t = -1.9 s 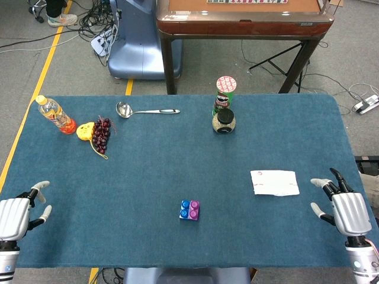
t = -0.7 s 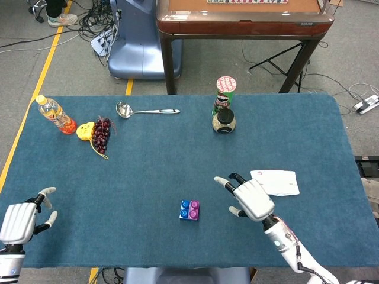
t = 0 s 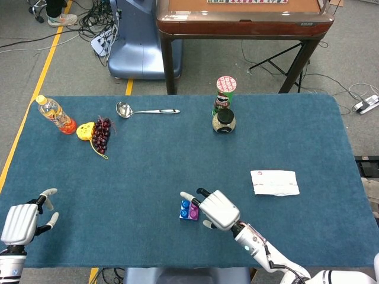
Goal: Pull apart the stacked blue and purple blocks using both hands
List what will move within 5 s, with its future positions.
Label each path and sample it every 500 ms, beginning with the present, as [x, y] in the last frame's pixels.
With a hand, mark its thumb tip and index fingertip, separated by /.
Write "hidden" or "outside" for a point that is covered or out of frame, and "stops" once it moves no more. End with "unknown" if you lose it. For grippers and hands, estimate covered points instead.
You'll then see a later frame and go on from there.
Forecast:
blue block: [189, 211] [189, 211] [189, 211] [189, 209] [190, 204] stops
purple block: [194, 210] [194, 210] [194, 210] [194, 208] [195, 202] stops
left robot hand: [57, 214]/[56, 190] [60, 213]/[58, 189] [61, 213]/[61, 190] [63, 213]/[62, 190] [64, 213]/[64, 190] [65, 214]/[64, 191] [66, 214]/[66, 191] [67, 214]/[67, 191] stops
right robot hand: [204, 222]/[181, 193] [198, 225]/[174, 198] [194, 224]/[169, 199] [193, 221]/[170, 194] [197, 212]/[175, 183] [199, 211]/[178, 183] [200, 210]/[181, 185] [203, 208]/[184, 184] [203, 208]/[185, 185] [204, 209]/[188, 189] [203, 209]/[189, 189]

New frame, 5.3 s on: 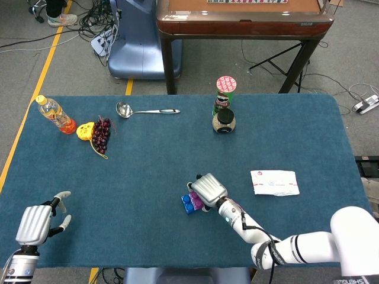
blue block: [192, 202] [191, 194] [190, 181] [186, 173] [179, 170] [173, 163] [168, 163] [166, 165] [164, 166] [164, 167] [163, 170]
purple block: [197, 200] [198, 192] [199, 179] [197, 171] [191, 168] [183, 160] [178, 161] [176, 162] [176, 162] [175, 161] [179, 160]
left robot hand: [70, 216]/[70, 193] [80, 212]/[78, 186] [100, 198]/[96, 168] [123, 187]/[118, 153] [145, 181]/[142, 144] [160, 183]/[156, 144] [163, 179]/[156, 141] [164, 179]/[158, 147] [164, 179]/[160, 154] [164, 180]/[159, 155] [164, 183]/[158, 158]
right robot hand: [203, 209]/[189, 189] [203, 202]/[192, 181] [203, 190]/[194, 167] [199, 184]/[190, 159] [193, 181]/[184, 156] [186, 173]/[177, 149] [180, 174]/[172, 149] [179, 174]/[170, 150] [178, 175]/[169, 151] [178, 174]/[169, 150] [182, 173]/[174, 148]

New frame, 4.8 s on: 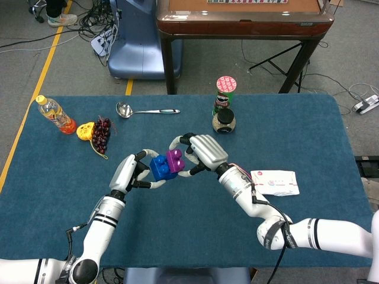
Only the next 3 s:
blue block: [164, 168] [162, 172] [158, 188] [156, 194] stops
purple block: [175, 160] [184, 159] [198, 165] [194, 165] [175, 157] stops
left robot hand: [165, 181]/[159, 156] [162, 185]/[158, 161] [157, 199]/[156, 174] [147, 203]/[145, 164] [112, 198]/[106, 158] [68, 201]/[57, 161] [50, 214]/[38, 173]
right robot hand: [179, 173]/[171, 149] [187, 172]/[179, 147] [202, 177]/[193, 152] [213, 179]/[199, 142] [238, 180]/[226, 145] [281, 190]/[274, 162] [304, 199]/[301, 170]

